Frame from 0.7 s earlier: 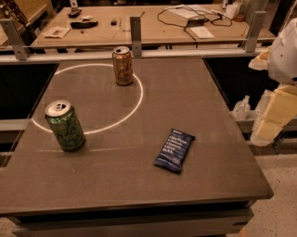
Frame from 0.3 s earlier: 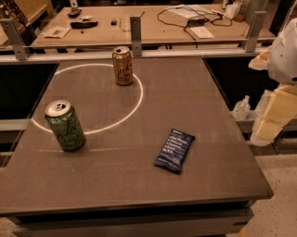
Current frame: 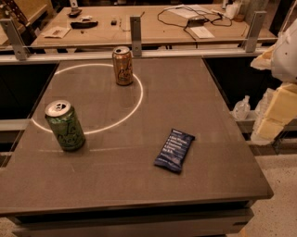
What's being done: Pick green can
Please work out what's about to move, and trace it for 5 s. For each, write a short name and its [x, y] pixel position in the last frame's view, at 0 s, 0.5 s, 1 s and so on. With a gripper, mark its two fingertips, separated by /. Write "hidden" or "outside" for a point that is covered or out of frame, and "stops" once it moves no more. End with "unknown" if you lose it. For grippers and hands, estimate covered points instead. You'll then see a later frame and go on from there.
robot gripper: [258, 140]/[253, 64] [260, 141]/[268, 73] [259, 139]/[277, 78] [254, 134]/[275, 79] [238, 130]/[258, 79] [221, 131]/[239, 81] [205, 140]/[222, 85] [187, 149]/[205, 91] [163, 160]/[188, 103] [138, 163]/[166, 108] [115, 172]/[142, 115]

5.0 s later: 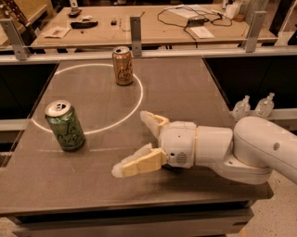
green soda can: [65, 126] [65, 126] [65, 126] [65, 126] [65, 126] [65, 126] [65, 126] [65, 126] [59, 130] [54, 131] [57, 125]
robot gripper: [115, 172]/[142, 115] [102, 173]/[130, 114] [89, 174]/[118, 113] [79, 172]/[109, 110] [74, 163]/[105, 105] [65, 156]/[97, 100] [51, 156]/[84, 101] [38, 160]/[72, 105] [34, 156]/[60, 113] [35, 146]/[51, 118] [39, 137]/[52, 112]

